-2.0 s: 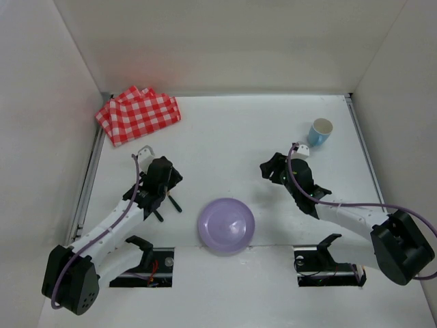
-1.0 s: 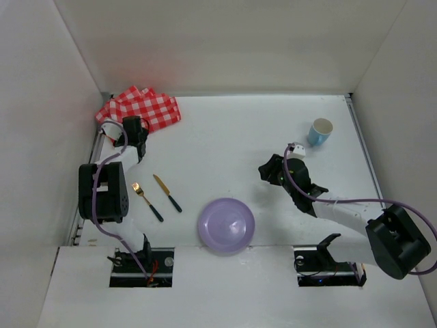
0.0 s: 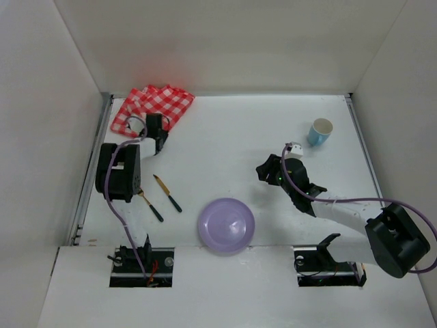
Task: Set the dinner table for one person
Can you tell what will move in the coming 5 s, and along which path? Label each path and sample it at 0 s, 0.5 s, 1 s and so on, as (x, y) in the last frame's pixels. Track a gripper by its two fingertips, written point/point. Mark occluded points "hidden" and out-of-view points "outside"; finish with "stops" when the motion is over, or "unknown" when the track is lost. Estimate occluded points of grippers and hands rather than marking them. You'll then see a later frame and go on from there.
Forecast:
red checkered cloth: (153, 111) (165, 120) (166, 121) (176, 126) (217, 145) (217, 145) (217, 145) (217, 145) (222, 148) (234, 150) (239, 156)
robot's left gripper: (162, 137)/(163, 135) (229, 153)/(234, 149) (165, 136)/(174, 126) (186, 146)/(188, 144) (217, 166)/(226, 161) (174, 165)/(181, 157) (172, 175)/(178, 166) (177, 171)/(180, 167) (179, 171)/(180, 169) (176, 172)/(177, 171) (172, 171)/(176, 166)
robot's right gripper: (257, 168)/(267, 170) (258, 166)/(269, 168) (258, 166)/(270, 168) (258, 167)/(269, 169) (257, 168)/(268, 170) (210, 153)/(225, 150) (198, 154)/(214, 146) (202, 148)/(202, 148) (252, 139)/(252, 139) (276, 175)/(276, 175) (289, 182)/(297, 190)

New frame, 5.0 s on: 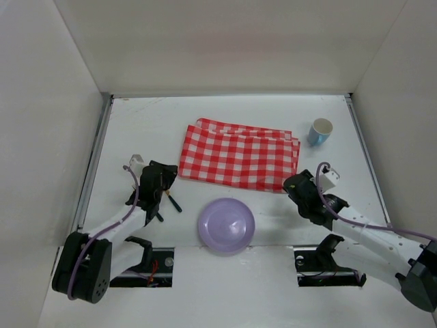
red checkered cloth: (239, 156) (240, 155) (232, 153) (229, 153) (229, 153) (229, 153) (229, 153) (229, 153) (231, 153) stops
robot's left gripper: (172, 171)/(176, 166) (194, 167)/(200, 162) (178, 171)/(183, 166) (182, 164)/(186, 160) (196, 174)/(199, 173) (188, 172)/(192, 171) (170, 177)/(177, 172) (166, 181)/(172, 175) (173, 178)/(175, 175) (175, 181)/(178, 177) (177, 171)/(183, 167)
robot's right gripper: (289, 182)/(297, 190) (268, 182)/(269, 182) (267, 172)/(268, 173) (265, 165)/(273, 169) (281, 164)/(282, 164) (248, 210)/(259, 209) (254, 190)/(266, 191) (277, 173)/(286, 177) (282, 174)/(282, 174) (286, 175)/(293, 179) (247, 206)/(260, 204)

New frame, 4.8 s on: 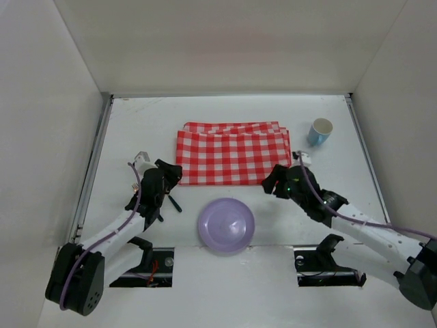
purple plate: (226, 225) (223, 222) (227, 179) (230, 154) stops
light blue mug: (320, 132) (320, 132) (320, 132) (320, 132) (320, 132) (320, 132) (320, 132) (321, 131) (321, 127) (301, 117) (280, 121)
robot's left gripper: (174, 172)/(180, 167) (178, 171)/(185, 166) (173, 173)/(180, 168) (177, 174)/(184, 169) (178, 175)/(185, 170) (179, 174)/(186, 170) (180, 175)/(187, 170) stops
robot's right gripper: (262, 183)/(275, 185) (248, 213)/(248, 213) (253, 167)/(253, 167) (254, 156)/(254, 156) (253, 151)/(262, 154) (312, 145)/(320, 150) (317, 141)/(326, 146) (319, 139)/(322, 141) (320, 137)/(322, 138) (296, 116)/(298, 116) (270, 122)/(272, 123)

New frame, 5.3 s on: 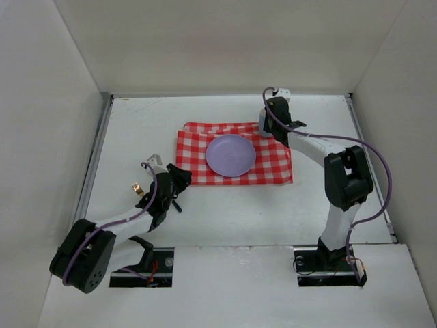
gold knife with dark handle: (167, 193) (167, 193) (167, 193) (167, 193) (167, 193) (165, 190) (231, 159) (246, 156) (255, 156) (262, 159) (263, 159)
robot's left gripper: (183, 176)/(190, 172) (183, 176)/(190, 171) (176, 176)/(182, 172) (163, 197)/(170, 193) (167, 199)/(173, 196) (166, 195)/(169, 194) (231, 163)/(234, 162) (264, 159)/(267, 158) (263, 162)/(266, 161) stops
robot's right gripper: (270, 123)/(272, 123) (269, 127)/(275, 128) (269, 126)/(284, 128) (277, 154)/(284, 155) (268, 156)/(275, 157) (269, 156)/(280, 158) (288, 151)/(299, 156) stops

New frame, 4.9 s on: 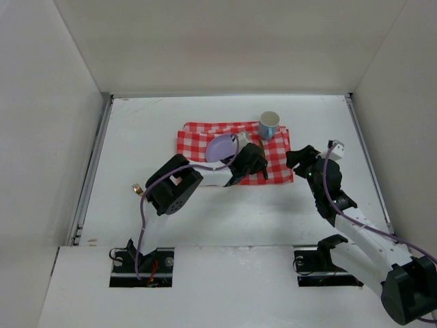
gold fork with dark handle: (148, 202) (148, 202) (148, 202) (148, 202) (151, 199) (169, 179) (193, 154) (197, 154) stops
robot's left gripper: (261, 164)/(266, 162) (259, 156)/(266, 154) (173, 174)/(180, 170) (147, 208)/(154, 203) (153, 205)/(156, 203) (163, 188)/(166, 187) (191, 159)/(195, 159) (195, 159)/(199, 159) (195, 161)/(199, 161) (192, 160)/(202, 159) (174, 166)/(185, 162)
robot's right gripper: (288, 151)/(299, 157) (288, 152)/(298, 157) (288, 156)/(291, 157) (283, 157)/(289, 159) (280, 158)/(287, 160) (279, 159)/(286, 162) (275, 160)/(283, 163) (275, 160)/(283, 163) (274, 160)/(283, 163) (274, 160)/(283, 163) (279, 154)/(290, 159)

